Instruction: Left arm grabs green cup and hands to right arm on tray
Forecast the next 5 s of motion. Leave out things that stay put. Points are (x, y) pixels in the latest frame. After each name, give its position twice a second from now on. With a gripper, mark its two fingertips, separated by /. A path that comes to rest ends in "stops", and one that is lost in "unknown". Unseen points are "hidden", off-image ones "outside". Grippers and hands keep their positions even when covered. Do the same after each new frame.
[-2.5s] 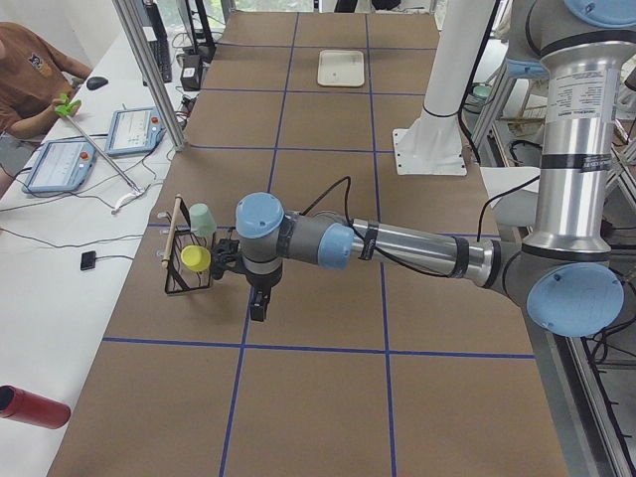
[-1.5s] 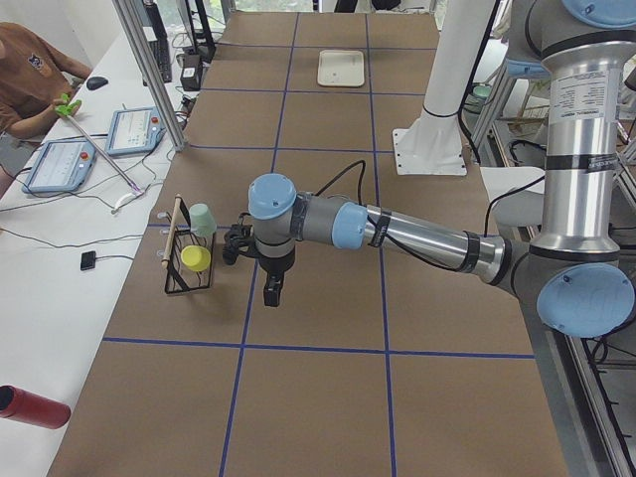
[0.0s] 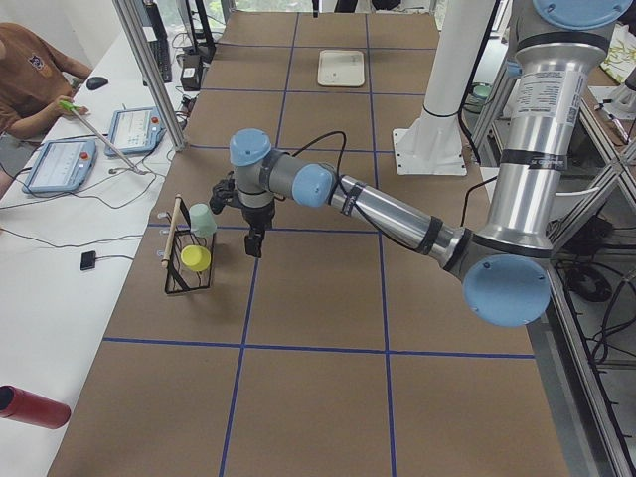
pale green cup: (202, 220) (202, 220) (202, 220) (202, 220) (202, 220) (202, 220) (204, 212) (209, 198) (213, 183) (216, 175) hidden
robot's left gripper: (256, 252)/(266, 225) (237, 221)/(246, 200) (216, 211)/(226, 193) (205, 216)/(216, 200) (202, 222)/(213, 205) (199, 223)/(209, 207) (197, 225)/(206, 208) (197, 222)/(203, 209) (194, 194)/(201, 181) (225, 168)/(230, 154) (256, 145)/(255, 129)
robot's right gripper: (316, 18)/(315, 9) (316, 19)/(315, 11) (317, 21)/(315, 13) (317, 23)/(316, 14) (317, 23)/(316, 15) (318, 23)/(316, 15) (318, 23)/(317, 15) (318, 23)/(316, 15) (317, 24)/(315, 15) (315, 23)/(313, 15) (312, 29)/(308, 22)

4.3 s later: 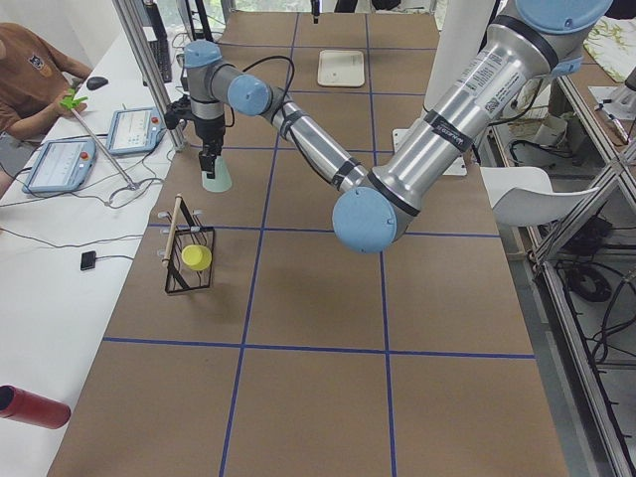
pale green cup: (216, 175) hidden hidden hidden hidden hidden (333, 33) (334, 32) (336, 31) stops
robot's left gripper: (210, 179)/(216, 166) (242, 156)/(244, 141) (270, 131)/(267, 114) (284, 108)/(278, 90) (304, 80)/(298, 60) (322, 60)/(314, 41) (334, 50)/(324, 32) (337, 46)/(326, 30) (341, 45)/(330, 30) stops
robot's right gripper: (316, 24)/(314, 15) (314, 26)/(310, 18) (307, 35)/(304, 30) (303, 43)/(303, 44) (309, 48)/(310, 53) (319, 35)/(322, 48) (331, 32)/(335, 52) (336, 32)/(341, 55) stops

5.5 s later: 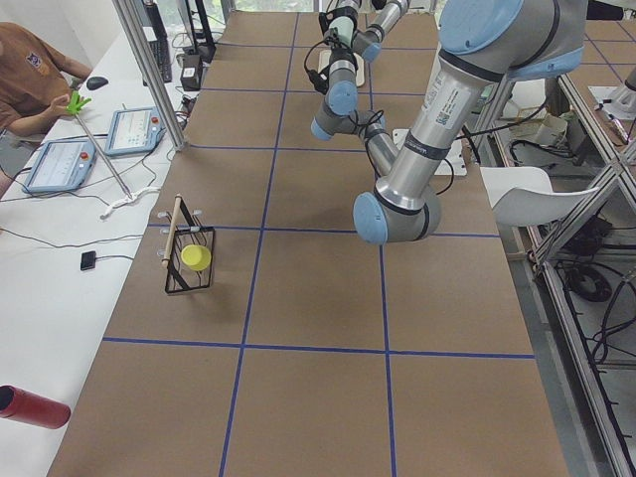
pale green cup: (342, 30) (341, 29) (341, 28) (336, 31) (314, 45) (319, 48) (328, 50) (333, 53) (336, 56) stops
robot's left gripper: (347, 44)/(335, 30) (350, 46)/(339, 32) (351, 50)/(334, 30) (342, 68)/(325, 47) (329, 100)/(316, 76) (310, 125)/(300, 99) (301, 138)/(292, 112) stops
robot's right gripper: (342, 38)/(345, 54) (344, 43)/(345, 47) (344, 44)/(344, 45) (334, 42)/(335, 43) (313, 53)/(314, 53) (305, 53)/(305, 53) (325, 47)/(325, 47) (335, 50)/(335, 50) (338, 52)/(338, 52) stops

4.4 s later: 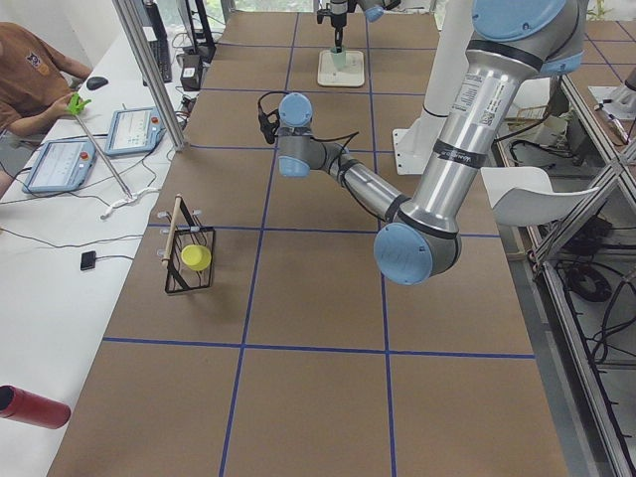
robot's left gripper: (300, 138)/(291, 112) (300, 139)/(291, 112) (296, 140)/(287, 113) (272, 168)/(269, 140) (254, 243)/(261, 214) (259, 302)/(270, 272) (269, 310)/(279, 278) (272, 305)/(281, 273) (275, 305)/(284, 272) (274, 303)/(284, 271) (274, 297)/(284, 265)
robot's right gripper: (339, 54)/(339, 53) (339, 55)/(339, 53) (335, 45)/(337, 40) (326, 23)/(327, 17) (318, 10)/(319, 3) (317, 8)/(316, 1) (320, 15)/(319, 7) stops

